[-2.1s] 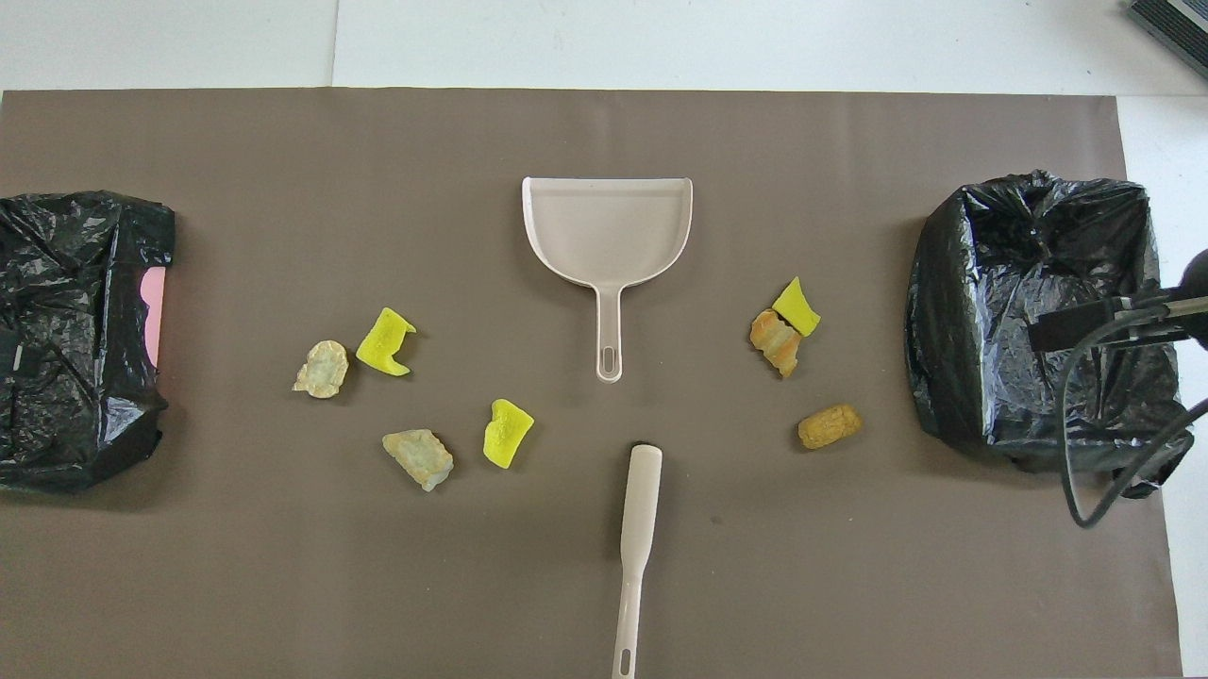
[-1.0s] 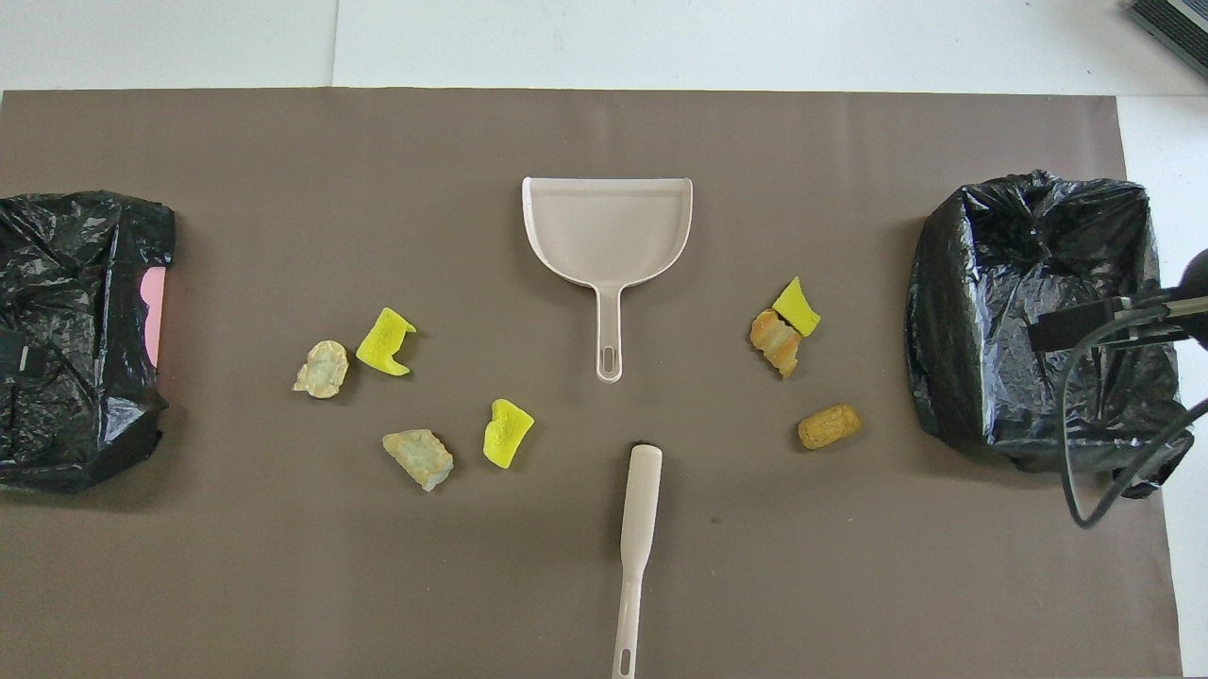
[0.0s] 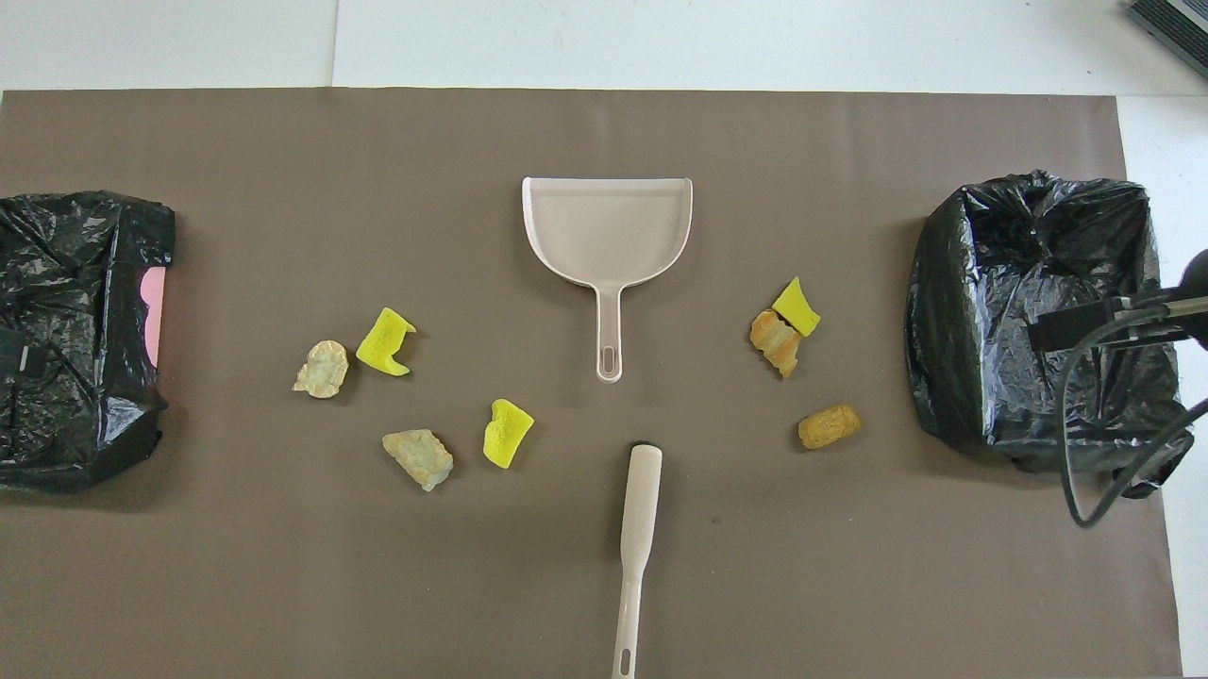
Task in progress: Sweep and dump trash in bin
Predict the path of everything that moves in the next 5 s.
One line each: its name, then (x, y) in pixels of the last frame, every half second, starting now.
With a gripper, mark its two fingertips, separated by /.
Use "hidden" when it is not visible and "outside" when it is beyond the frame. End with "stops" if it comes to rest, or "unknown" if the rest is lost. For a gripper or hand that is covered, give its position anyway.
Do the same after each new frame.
robot's left gripper: (31, 363)/outside (31, 363)/outside (31, 363)/outside (31, 363)/outside (53, 366)/outside (238, 434)/(130, 402) (474, 503)/(380, 468) (596, 586)/(513, 554) (667, 618)/(594, 598) (657, 632)/(591, 615) (643, 634)/(611, 627)
robot's right gripper: (1142, 324)/(1038, 336) (1142, 324)/(1038, 336) (1142, 324)/(1038, 336) (1142, 324)/(1038, 336) (1142, 324)/(1038, 336) (1142, 324)/(1038, 336) (1142, 324)/(1038, 336) (1142, 324)/(1038, 336) (1130, 318)/(1026, 331) (1061, 297)/(963, 309) (890, 270)/(804, 275)

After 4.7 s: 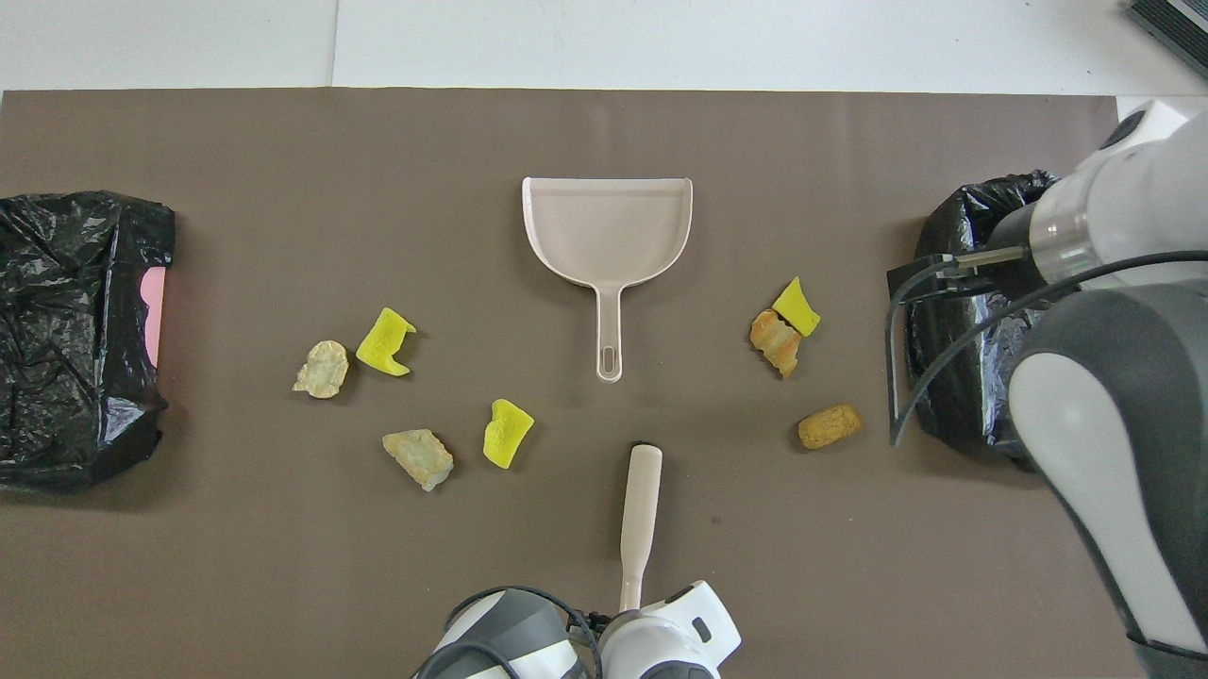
beige dustpan: (608, 253) (608, 253) (608, 253) (608, 253) (608, 253) (619, 237) (653, 247) (676, 312) (664, 389) (644, 436) (629, 441)
beige hand brush: (636, 556) (638, 556) (555, 539) (438, 483) (296, 423) (244, 420) (247, 437) (300, 446) (365, 450) (377, 458) (351, 484)
L-shaped yellow sponge piece: (385, 341) (385, 341) (385, 341) (385, 341) (385, 341) (385, 341) (385, 341) (400, 334) (430, 323) (449, 317) (449, 317)
small rounded bread piece: (323, 370) (323, 370) (323, 370) (323, 370) (323, 370) (323, 370) (323, 370) (352, 364) (405, 363) stops
pale wedge-shaped bread piece: (419, 458) (419, 458) (419, 458) hidden (419, 458) (419, 458) (419, 458) (419, 458) (434, 464) (447, 470) (447, 470)
robot's left gripper: (652, 633)/(596, 619) (636, 630)/(616, 626) (568, 620)/(546, 619) (463, 564)/(440, 567) (331, 490)/(307, 498) (243, 479)/(219, 485) (255, 501)/(231, 506) (303, 513)/(280, 515) (388, 515)/(367, 514) (390, 520)/(369, 520) (370, 545)/(348, 551)
robot's right gripper: (989, 281)/(896, 291) (814, 278)/(733, 276) (712, 277)/(640, 269) (654, 290)/(584, 283) (642, 314)/(587, 312) (634, 310)/(611, 310) (721, 290)/(700, 302) (801, 322)/(793, 346) (767, 388)/(763, 413) (740, 427)/(738, 452) (716, 437)/(713, 461)

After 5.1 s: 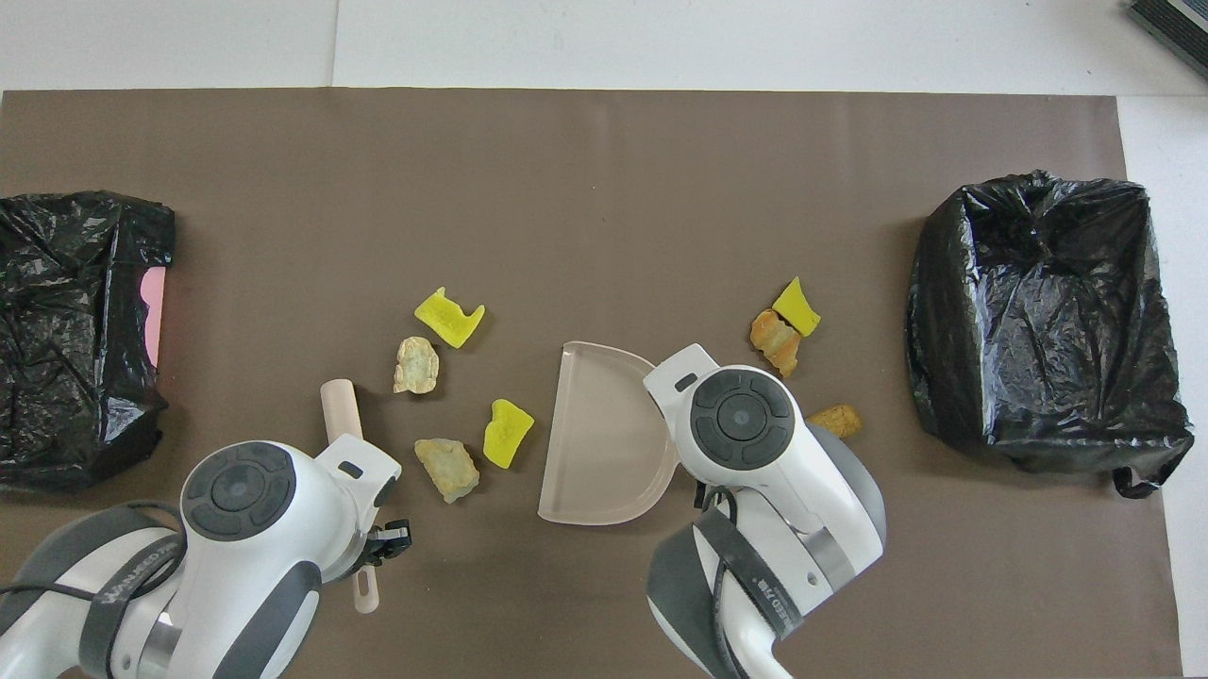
beige dustpan: (627, 439) (625, 439) (625, 439) (616, 434) (601, 436) (600, 436) (600, 436) (600, 436) (602, 434) (674, 405) (856, 365)
beige hand brush: (351, 490) (444, 490) (544, 494) (488, 456) (363, 364) (343, 357) (434, 418) (507, 475) (475, 462) (461, 466) (525, 549)
L-shaped yellow sponge piece: (449, 317) (449, 317) (449, 317) (449, 317) (449, 317) (449, 317) (525, 349) (594, 384) (609, 390) (681, 359) (863, 319)
chunky yellow sponge piece: (506, 432) (513, 430) (585, 415) (592, 406) (582, 405) (581, 405) (581, 405) (620, 437) (630, 442) (704, 417) (889, 382)
small rounded bread piece: (415, 366) (413, 357) (413, 358) (413, 358) (413, 358) (413, 358) (496, 393) (568, 433) (574, 438) (633, 406) (808, 367)
pale wedge-shaped bread piece: (447, 470) (479, 470) (586, 464) (574, 453) (560, 451) (559, 451) (559, 451) (582, 474) (587, 478) (650, 453) (829, 419)
robot's left gripper: (373, 551)/(351, 557) (469, 553)/(449, 558) (560, 562)/(540, 563) (490, 531)/(469, 529) (354, 438)/(333, 433) (315, 417)/(296, 410) (400, 478)/(384, 467) (498, 551)/(481, 539) (442, 525)/(423, 517) (438, 526)/(417, 520) (529, 620)/(507, 619)
robot's right gripper: (713, 437)/(710, 461) (711, 437)/(707, 461) (711, 437)/(707, 461) (709, 439)/(704, 462) (697, 442)/(691, 465) (695, 443)/(688, 466) (695, 443)/(688, 466) (695, 443)/(688, 466) (694, 442)/(688, 465) (756, 417)/(747, 441) (956, 385)/(949, 412)

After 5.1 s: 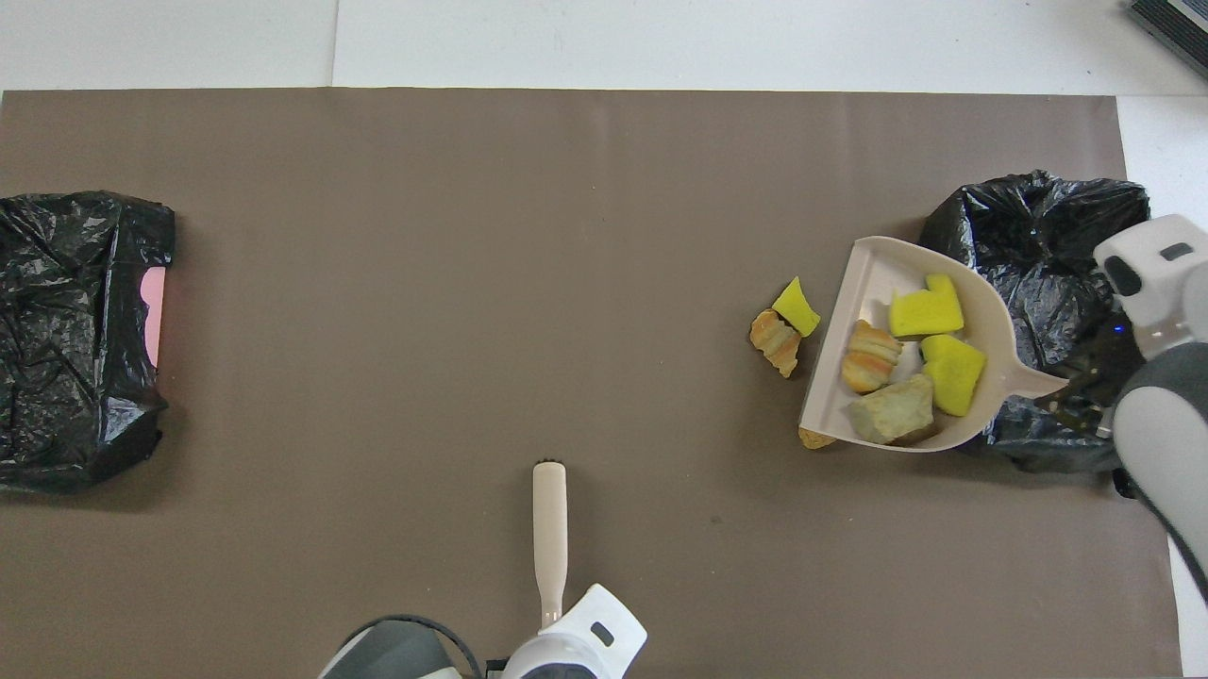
beige dustpan: (919, 353) (1098, 295) (1154, 314) (1130, 322) (1114, 307) (1133, 298) (1177, 327) (1166, 360) (1026, 314) (844, 272) (712, 261)
beige hand brush: (551, 581) (570, 637) (576, 628) stops
L-shaped yellow sponge piece: (927, 307) (1101, 254) (1146, 269) (1107, 275) (1069, 267) (1024, 273) (1025, 276) (1036, 259) hidden (1038, 255) (1038, 255)
chunky yellow sponge piece: (953, 372) (1126, 318) (1182, 324) (1161, 314) (1125, 298) (1089, 302) (1068, 319) (1065, 301) stops
small rounded bread piece: (870, 356) (1039, 304) (1099, 331) (1080, 343) (1049, 343) (1011, 368) (1014, 370) (1014, 370) (1014, 370) hidden (1014, 370)
pale wedge-shaped bread piece: (893, 409) (1064, 355) (1134, 375) (1127, 378) (1105, 361) (1064, 348) (1042, 343) (1042, 342) (1042, 341) hidden (1042, 341)
robot's left gripper: (557, 652)/(536, 653) outside outside outside outside (573, 537)/(489, 531) (416, 375)/(324, 359) (175, 335)/(58, 313) (59, 338)/outside (39, 348)/outside (31, 354)/outside
robot's right gripper: (1040, 376)/(1034, 402) outside outside outside outside outside outside outside (1169, 339)/(1154, 369) (936, 333)/(911, 349) (746, 341)/(720, 343)

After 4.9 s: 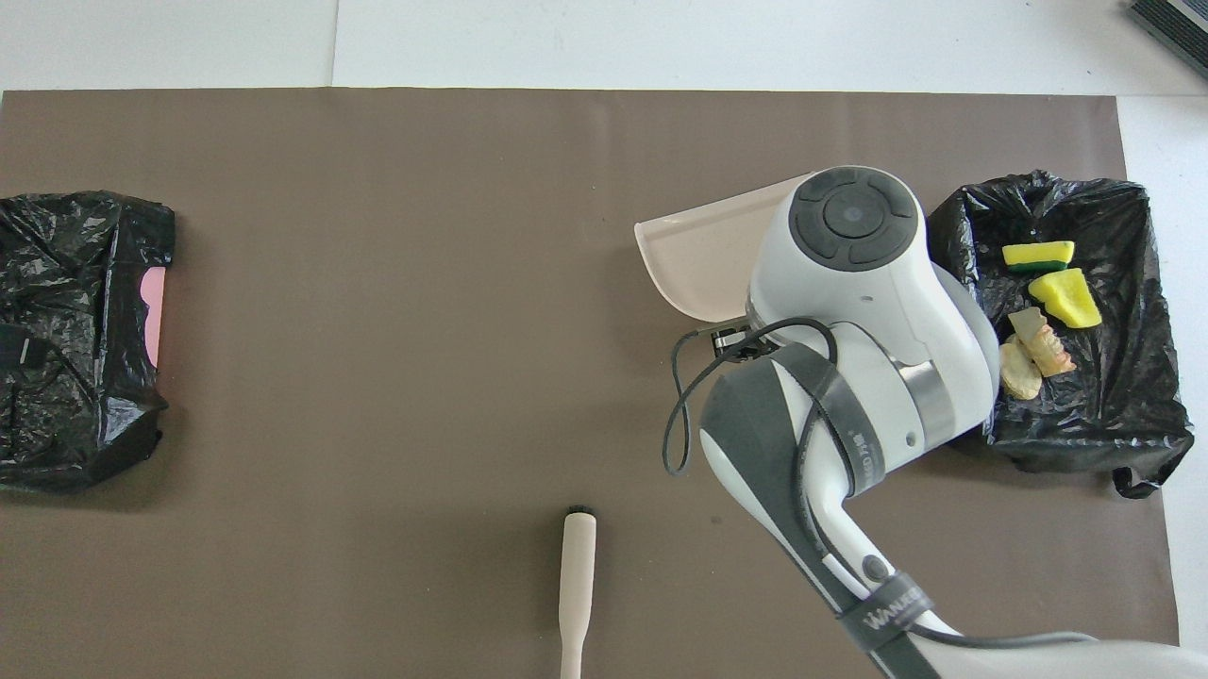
beige dustpan: (740, 266) (643, 249) (603, 255) (583, 270) stops
robot's left gripper: (31, 353)/outside (25, 354)/outside (25, 358)/outside (18, 358)/outside (26, 364)/outside (29, 365)/outside (108, 347)/outside (320, 344)/(225, 312) (483, 353)/(400, 330) (571, 345)/(498, 330) (606, 346)/(537, 338)
robot's right gripper: (781, 347)/(755, 352) (647, 326)/(623, 324) (601, 329)/(577, 327) (591, 341)/(568, 340) (610, 340)/(554, 338) (650, 350)/(575, 347) (655, 468)/(576, 465) (635, 619)/(558, 613) outside outside outside

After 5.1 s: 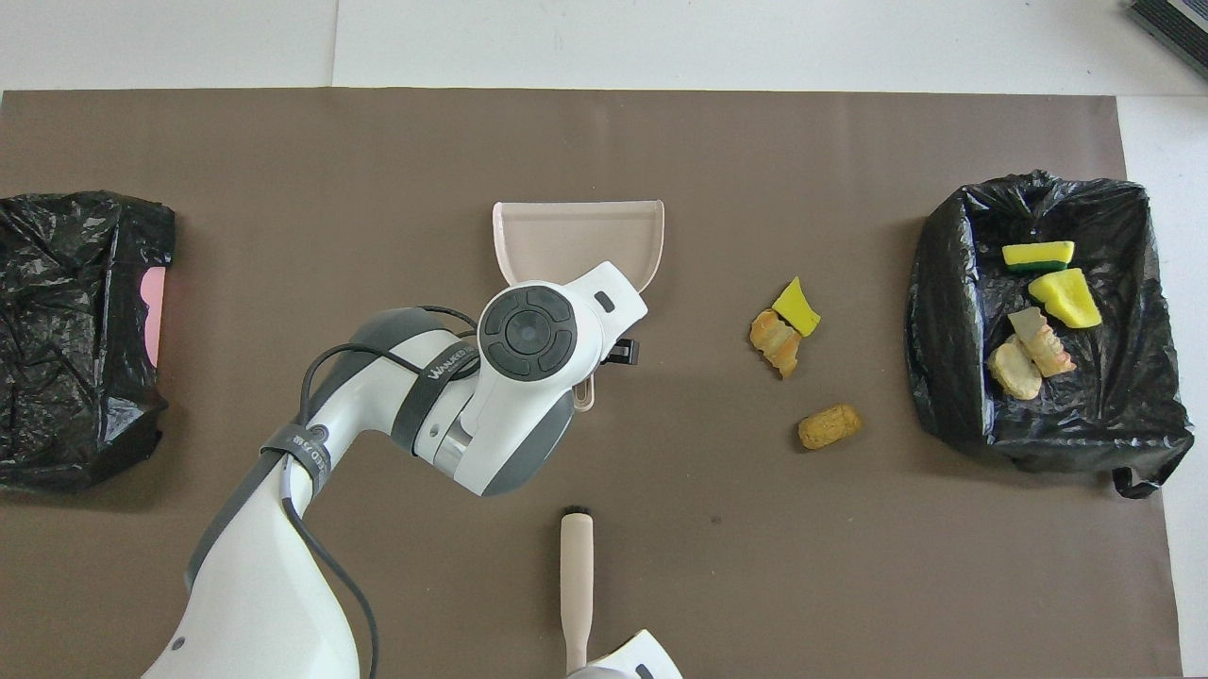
beige dustpan: (579, 275) (579, 275) (585, 273) (569, 269) (542, 299) (564, 335) (585, 353) (596, 367) (593, 389) (587, 404) (583, 407)
beige hand brush: (576, 622) (589, 619) (633, 565) (727, 477) (842, 412) (884, 450) (878, 470) (858, 469) (785, 440) (705, 404) (657, 404)
golden-brown nugget: (829, 426) (829, 426) (829, 426) (829, 426) (829, 426) (829, 426) (823, 426) (811, 424) (747, 408) (672, 373) (629, 373)
striped orange croissant piece: (776, 341) (776, 341) (776, 341) (776, 341) (776, 341) (776, 341) (776, 341) (775, 341) (757, 329) (700, 290) (685, 285)
robot's left gripper: (612, 349)/(543, 341) (603, 345)/(551, 340) (592, 345)/(564, 342) (544, 343)/(521, 334) (471, 356)/(454, 336) (476, 371)/(468, 347) (510, 390)/(505, 366) (510, 390)/(506, 366) (502, 413)/(499, 389) (490, 417)/(489, 393) (484, 425)/(481, 401)
robot's right gripper: outside outside (631, 643)/(609, 640) (721, 547)/(700, 544) (843, 483)/(821, 480) (909, 520)/(886, 520) (918, 553)/(895, 553) (869, 536)/(848, 533) (781, 506)/(761, 502) (690, 470)/(672, 463) (665, 475)/(648, 469)

